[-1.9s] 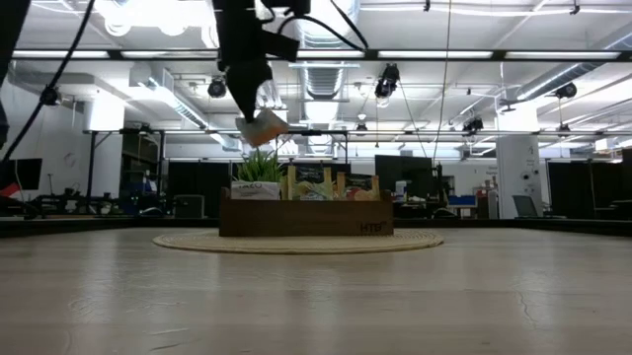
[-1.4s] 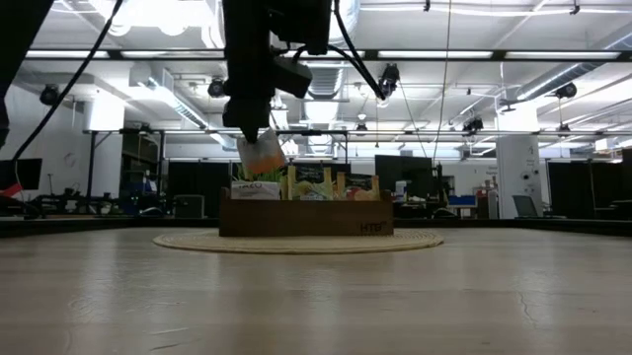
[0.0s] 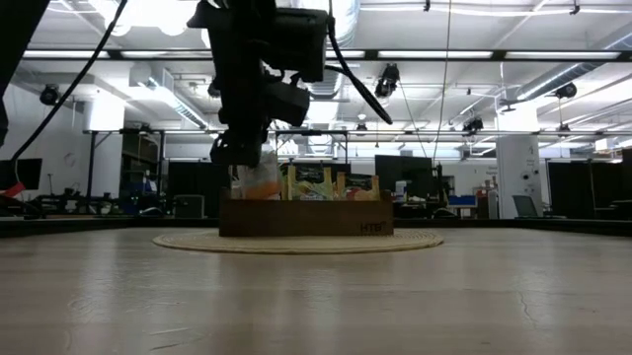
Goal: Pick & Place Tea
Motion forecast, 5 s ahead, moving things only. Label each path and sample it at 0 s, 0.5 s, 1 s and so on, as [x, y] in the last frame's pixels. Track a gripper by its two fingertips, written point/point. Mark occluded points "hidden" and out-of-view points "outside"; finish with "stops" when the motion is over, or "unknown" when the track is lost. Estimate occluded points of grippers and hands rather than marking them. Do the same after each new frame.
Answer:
white and orange Tazo tea packet: [258, 176] [251, 183] [252, 183] [253, 183] [255, 183] [259, 183] [251, 187] stops
robot's left gripper: [253, 162]/[253, 162] [245, 169]/[245, 169] [241, 177]/[241, 177] [245, 173]/[243, 179] [268, 144]/[266, 152] [262, 148]/[260, 156] [250, 160]/[247, 168] [244, 148]/[242, 154] [247, 130]/[248, 133] [251, 119]/[254, 116] [238, 156]/[242, 153]

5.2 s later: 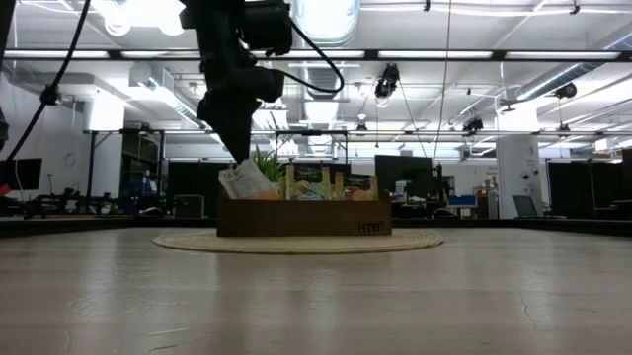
white and orange Tazo tea packet: [250, 186] [250, 189] [250, 187] [250, 186] [250, 186] [251, 185] [258, 179] [262, 163] [254, 167] stops
robot's left gripper: [240, 158]/[244, 156] [238, 169]/[242, 169] [240, 165]/[240, 165] [244, 148]/[245, 147] [232, 155]/[241, 150] [228, 172]/[237, 169] [234, 174]/[234, 174] [239, 150]/[239, 150] [230, 155]/[230, 155] stops

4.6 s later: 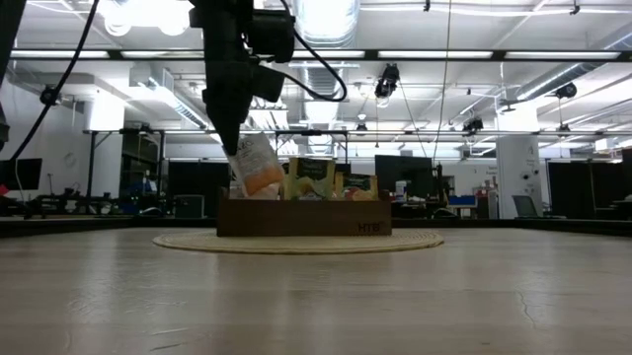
white and orange Tazo tea packet: [256, 165] [252, 165] [247, 169] [243, 175] [246, 179] [249, 195] stops
robot's left gripper: [232, 152]/[232, 152] [226, 152]/[226, 152] [222, 153]/[222, 153] [220, 163]/[220, 163] [223, 168]/[223, 168] [229, 169]/[228, 168] [239, 155]/[239, 153] [261, 120]/[261, 119] [282, 35]/[282, 35] [239, 2]/[239, 2] [230, 10]/[230, 10]
robot's right gripper: outside outside outside outside outside outside outside outside outside outside [446, 16]/[446, 16]

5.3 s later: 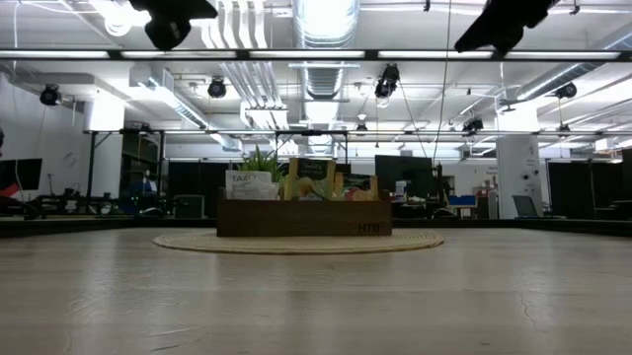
robot's left gripper: [215, 13]/[215, 13] [210, 11]/[210, 11] [186, 37]/[186, 37] [176, 55]/[176, 55] [167, 66]/[167, 66] [163, 102]/[163, 102] [150, 142]/[150, 142] [143, 158]/[143, 158] [144, 150]/[144, 150] [146, 124]/[146, 124] [141, 96]/[141, 96]
robot's right gripper: [455, 51]/[455, 51] [471, 41]/[471, 41] [502, 40]/[502, 40] [516, 41]/[516, 41] [523, 42]/[522, 42] [522, 52]/[522, 52] stops

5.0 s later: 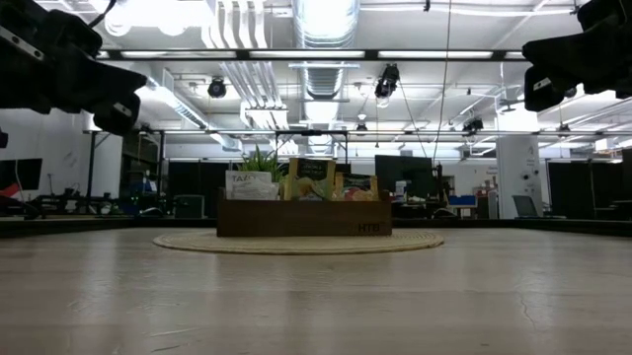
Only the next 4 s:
robot's left gripper: [141, 96]/[141, 96] [138, 78]/[138, 78] stops

